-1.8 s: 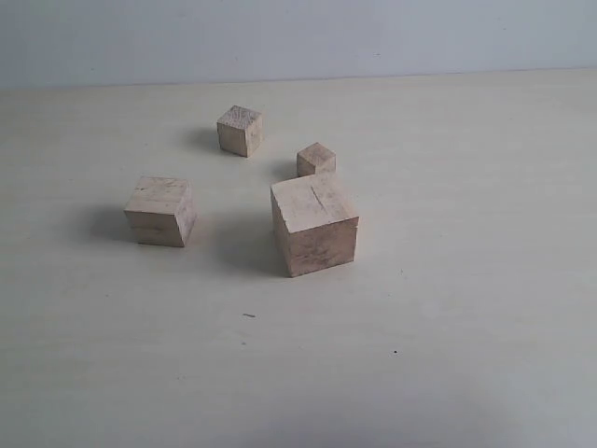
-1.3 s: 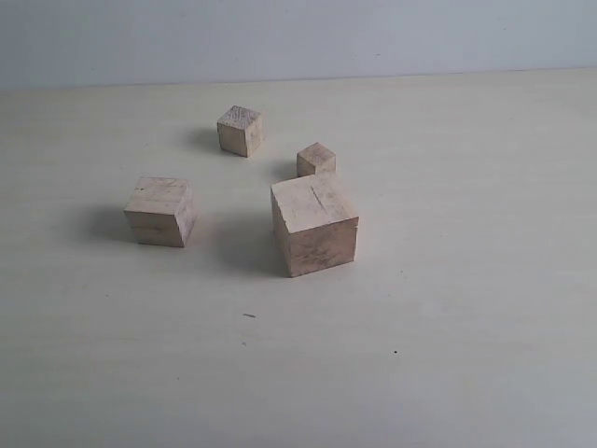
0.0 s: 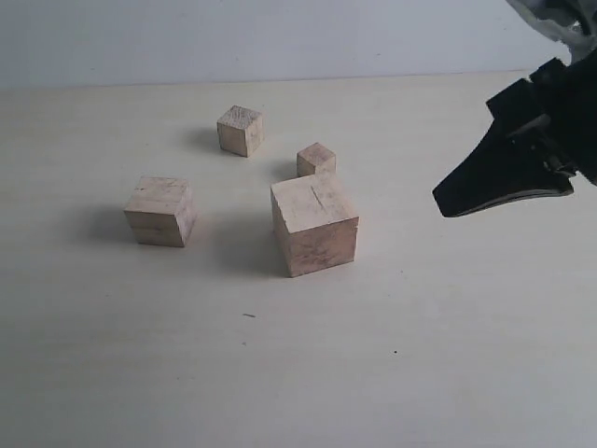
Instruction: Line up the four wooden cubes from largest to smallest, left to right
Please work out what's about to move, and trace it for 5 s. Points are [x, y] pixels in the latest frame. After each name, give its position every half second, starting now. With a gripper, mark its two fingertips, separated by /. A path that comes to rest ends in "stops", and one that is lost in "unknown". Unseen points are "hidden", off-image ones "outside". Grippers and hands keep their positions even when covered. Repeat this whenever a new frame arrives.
largest wooden cube: [314, 225] [314, 225] [314, 225] [314, 225] [308, 223] [272, 198] [233, 185] [224, 212] [224, 220] stops
robot's right gripper: [442, 201]/[443, 201] [397, 177]/[398, 177] [351, 171]/[352, 170] [249, 186]/[338, 167] [258, 205]/[341, 187] [219, 192]/[287, 181] [194, 177]/[264, 174] [191, 205]/[260, 209] [193, 215]/[261, 219] [187, 219]/[270, 223] [160, 155]/[252, 167]

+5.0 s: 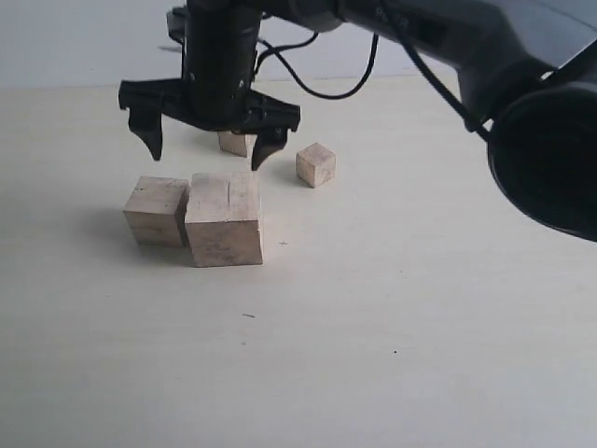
second-largest wooden cube: [160, 212] [160, 212] [160, 212] [160, 212] [160, 212] [160, 212] [161, 179] [164, 98] [249, 18] [309, 43] [332, 125]
robot's right gripper: [160, 155]/[252, 167] [79, 110]/[179, 140] [93, 142]/[177, 123] [123, 150]/[164, 101] [127, 201]/[157, 150] [137, 221]/[162, 167] [137, 224]/[154, 186] [112, 114]/[142, 74] outside outside [301, 156]/[354, 147]

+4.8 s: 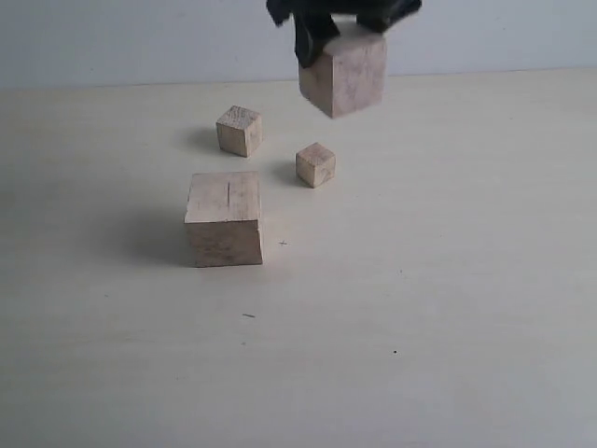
second-largest wooden cube: [342, 71] [317, 205] [338, 211] [324, 205] [300, 212] [293, 223] [292, 218] [289, 218] [285, 220] [283, 227] [283, 229]
robot's right gripper: [299, 60]/[355, 44] [284, 188]/[336, 189] [302, 205]/[343, 180] [300, 205]/[305, 165] [286, 230]/[281, 187] [281, 242]/[277, 201] [276, 237]/[274, 196] [277, 236]/[274, 194] [270, 235]/[269, 194] [268, 237]/[267, 192] [272, 218]/[275, 173]

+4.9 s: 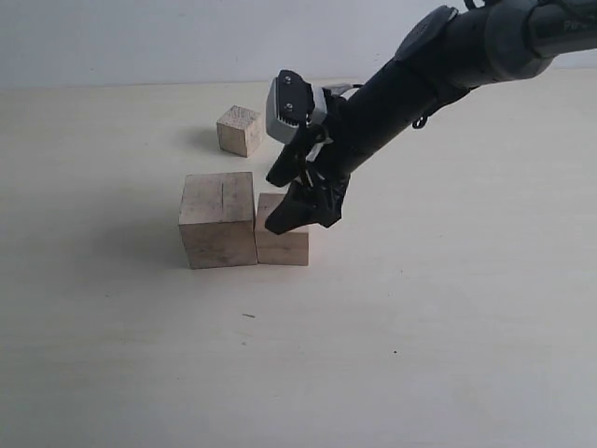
robot's right gripper: [270, 230]/[271, 185] [317, 209]/[332, 167] [309, 230]/[331, 194] [319, 209]/[340, 171] [306, 79]/[341, 56] [235, 106]/[273, 82] [196, 75]/[243, 56] [199, 111]/[240, 85] [224, 111]/[266, 88] [227, 122]/[269, 102] [231, 145]/[259, 129]

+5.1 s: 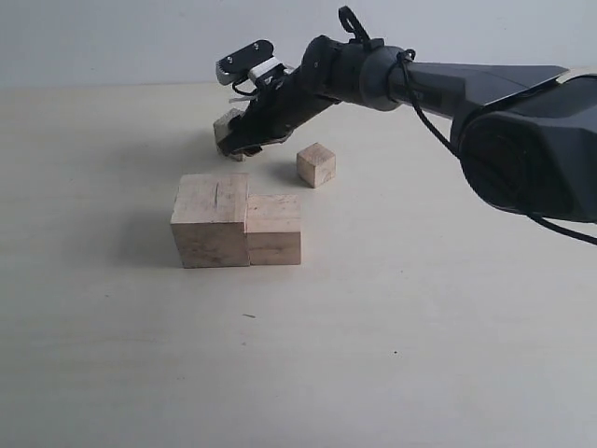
second-smallest wooden cube: [235, 134] [257, 88] [312, 123] [339, 181] [333, 217] [328, 224] [328, 226] [328, 228] [326, 227] [322, 228] [320, 229]
robot's right gripper: [231, 147]/[259, 131] [255, 66]/[288, 52] [300, 169]/[311, 136] [347, 186]/[354, 152] [340, 238]/[344, 207] [339, 248]/[338, 215] [336, 252]/[337, 212] [352, 232]/[359, 191] [357, 229]/[373, 191] [346, 226]/[366, 191] [365, 220]/[384, 182]

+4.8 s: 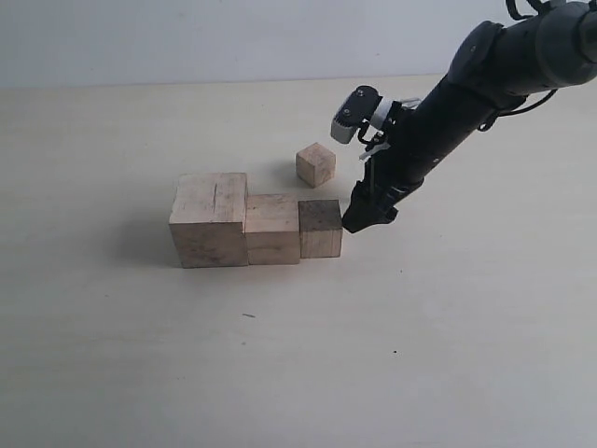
smallest wooden cube: [316, 165] [316, 165] [316, 165] [332, 154] [349, 142] [365, 131] [365, 171] [365, 210] [363, 226] stops
robot's right gripper: [346, 226]/[365, 191] [362, 143]/[397, 116] [305, 139]/[344, 115] [302, 161]/[342, 139] [307, 172]/[336, 157] [356, 137]/[380, 119] [407, 200]/[402, 170] [377, 229]/[371, 198] [368, 240]/[363, 210] [366, 238]/[364, 198] [395, 231]/[399, 192]

